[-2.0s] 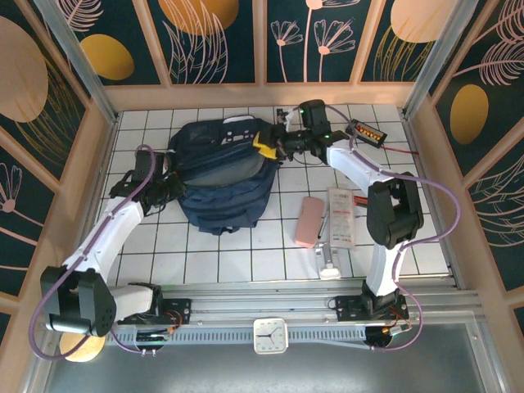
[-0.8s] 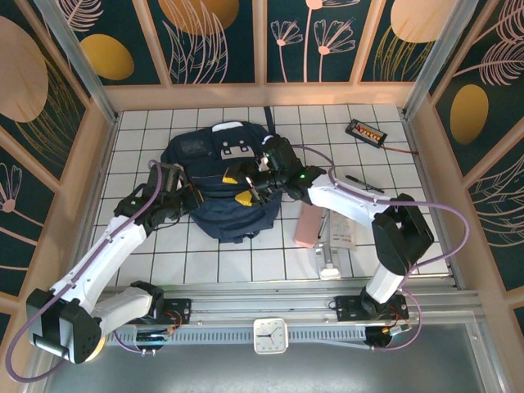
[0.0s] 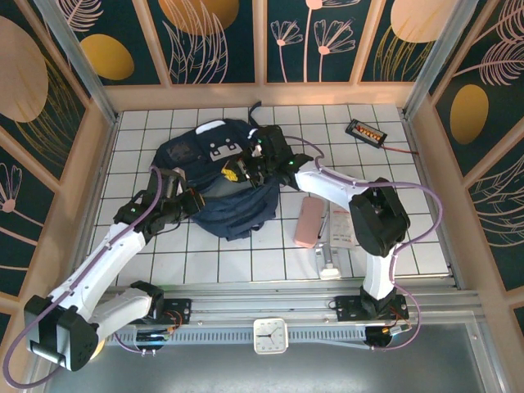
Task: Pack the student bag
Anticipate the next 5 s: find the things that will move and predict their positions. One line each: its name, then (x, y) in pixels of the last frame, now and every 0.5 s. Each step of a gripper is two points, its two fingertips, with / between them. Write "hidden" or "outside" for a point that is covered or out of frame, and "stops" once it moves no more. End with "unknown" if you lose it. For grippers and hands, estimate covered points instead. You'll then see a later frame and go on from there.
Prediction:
navy blue backpack: (222, 177) (223, 171) (228, 171) (231, 172) (232, 172) (232, 173) (232, 173) (232, 173) (234, 174) stops
pink pencil case: (309, 222) (309, 222) (309, 222) (309, 222) (309, 222) (309, 222) (309, 222) (309, 222) (293, 190) (270, 159) (242, 164)
robot's left gripper: (199, 202)/(199, 202) (197, 192)/(197, 192) (161, 187)/(182, 181) (186, 167)/(216, 172) (212, 157)/(217, 158) (217, 158)/(218, 158) (217, 161)/(219, 161) (217, 161)/(219, 161) (217, 163)/(219, 163) (220, 166)/(221, 166) (222, 166)/(223, 166)
robot's right gripper: (224, 172)/(224, 172) (245, 166)/(245, 166) (241, 152)/(241, 152) (227, 139)/(227, 139) (224, 138)/(225, 141) (296, 146)/(318, 161) (295, 214)/(321, 218) (297, 216)/(319, 220) (297, 189)/(315, 195) (265, 146)/(277, 159) (233, 150)/(244, 163)

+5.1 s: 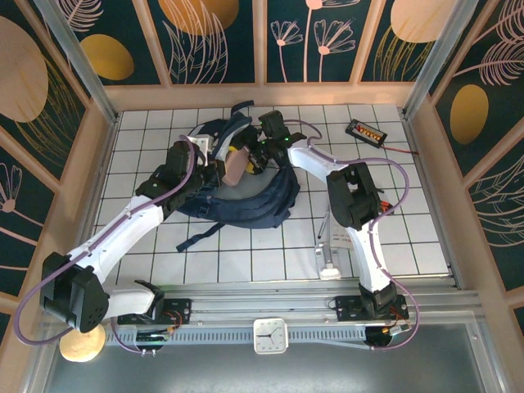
pink pencil case: (237, 165) (236, 167) (235, 169) (234, 171) (234, 171) (234, 171) (234, 172) (234, 172) (234, 173) stops
clear ruler set packet: (341, 218) (341, 218) (341, 218) (341, 218) (341, 218) (339, 216) (336, 211) (333, 190) (313, 175) (266, 172) (228, 170)
robot's left gripper: (221, 165)/(222, 165) (220, 166)/(222, 166) (220, 169)/(221, 169) (220, 169)/(222, 169) (220, 170)/(222, 170) (220, 170)/(221, 170) (219, 170)/(221, 170) (219, 169)/(221, 170) (220, 170)/(221, 170) (218, 175)/(219, 175) (219, 175)/(220, 175)
robot's right gripper: (230, 150)/(243, 166) (239, 137)/(259, 153) (329, 201)/(355, 213) (339, 213)/(358, 228) (337, 212)/(354, 226) (342, 216)/(350, 223) (341, 210)/(342, 211) (341, 201)/(341, 201) (314, 170)/(314, 170) (256, 161)/(256, 161) (223, 164)/(227, 170)

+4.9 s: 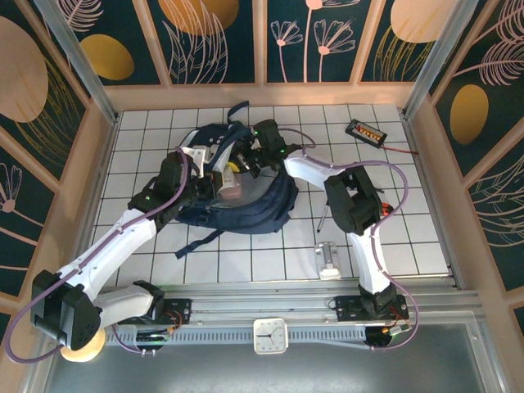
navy blue backpack: (233, 179) (232, 180) (230, 180) (227, 180) (224, 179) (224, 179) (227, 176) (237, 171) (243, 168) (244, 166) (246, 164)
robot's left gripper: (219, 175)/(220, 176) (218, 177)/(219, 177) (211, 180)/(226, 180) (190, 216)/(199, 202) (189, 217)/(192, 203) (191, 204)/(193, 198) (195, 193)/(195, 193) (216, 172)/(216, 172) (221, 169)/(221, 169) (225, 167)/(225, 167) (227, 166)/(227, 166)
robot's right gripper: (228, 165)/(228, 165) (227, 164)/(239, 176) (255, 170)/(269, 181) (260, 181)/(276, 191) (257, 186)/(274, 194) (255, 187)/(276, 196) (236, 178)/(261, 181) (233, 206)/(255, 205) (245, 189)/(259, 191) (239, 184)/(253, 186) (246, 179)/(254, 181)

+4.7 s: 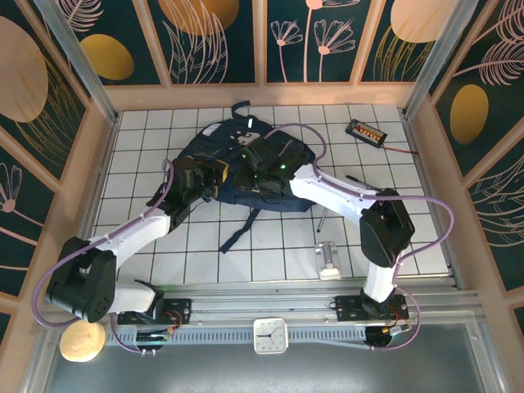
navy blue backpack: (245, 165) (246, 163) (247, 163) (236, 168) (228, 170) (224, 169) stops
robot's left gripper: (227, 166)/(227, 166) (228, 167)/(228, 167) (230, 168)/(230, 168) (213, 177)/(213, 177) (201, 187)/(202, 184) (203, 191)/(209, 171) (243, 193)/(248, 175) (248, 183)/(250, 181) (225, 188)/(228, 187) (218, 190)/(220, 190) (209, 183)/(212, 183)
robot's right gripper: (241, 181)/(253, 184) (248, 178)/(254, 180) (256, 178)/(256, 178) (284, 181)/(284, 181) (275, 186)/(275, 186) (269, 196)/(269, 196) (269, 198)/(269, 198) (274, 198)/(274, 198) (271, 199)/(271, 199) (286, 190)/(286, 190) (277, 188)/(277, 188)

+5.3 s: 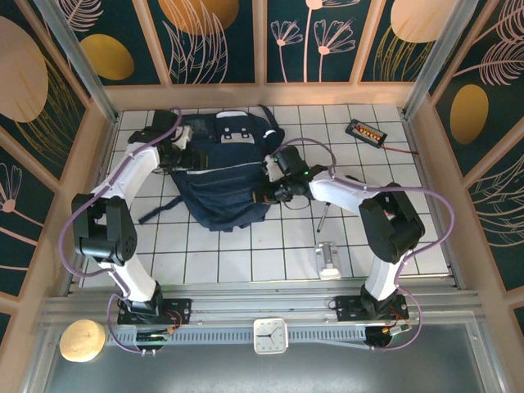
navy blue backpack: (224, 167) (221, 168) (219, 168) (219, 170) (219, 175) (222, 174) (241, 163) (235, 170) (224, 179) stops
robot's left gripper: (181, 166)/(202, 165) (194, 203)/(205, 179) (223, 196)/(225, 182) (222, 192)/(222, 192) (214, 192)/(214, 192) (214, 195)/(214, 195) (204, 217)/(204, 217) (195, 158)/(220, 153) (203, 158)/(231, 168) (185, 184)/(210, 178) (194, 193)/(213, 177)
robot's right gripper: (256, 199)/(256, 199) (242, 191)/(242, 191) (240, 193)/(240, 193) (246, 198)/(246, 198) (261, 185)/(262, 185) (267, 174)/(267, 173) (292, 149)/(292, 148) (271, 178)/(271, 178) (259, 199)/(271, 182) (263, 192)/(273, 169) (255, 184)/(262, 163)

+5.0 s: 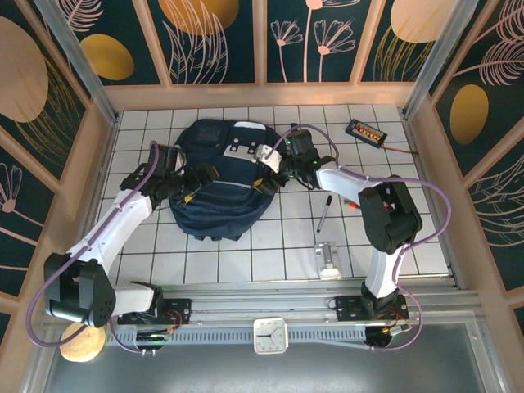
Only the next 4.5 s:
navy blue backpack: (226, 178) (226, 178) (226, 178) (226, 178) (226, 178) (226, 178) (224, 182) (216, 185) stops
robot's left gripper: (194, 193)/(214, 177) (192, 193)/(212, 178) (194, 211)/(211, 196) (204, 212)/(218, 194) (205, 212)/(219, 193) (213, 207)/(218, 197) (211, 207)/(211, 207) (205, 211)/(205, 211) (197, 217)/(207, 204) (196, 209)/(208, 196)
robot's right gripper: (255, 184)/(262, 163) (267, 183)/(276, 168) (265, 191)/(272, 178) (262, 189)/(268, 179) (263, 187)/(263, 187) (256, 198)/(256, 198) (269, 183)/(269, 183) (265, 177)/(268, 169) (264, 179)/(269, 163) (251, 197)/(254, 180)

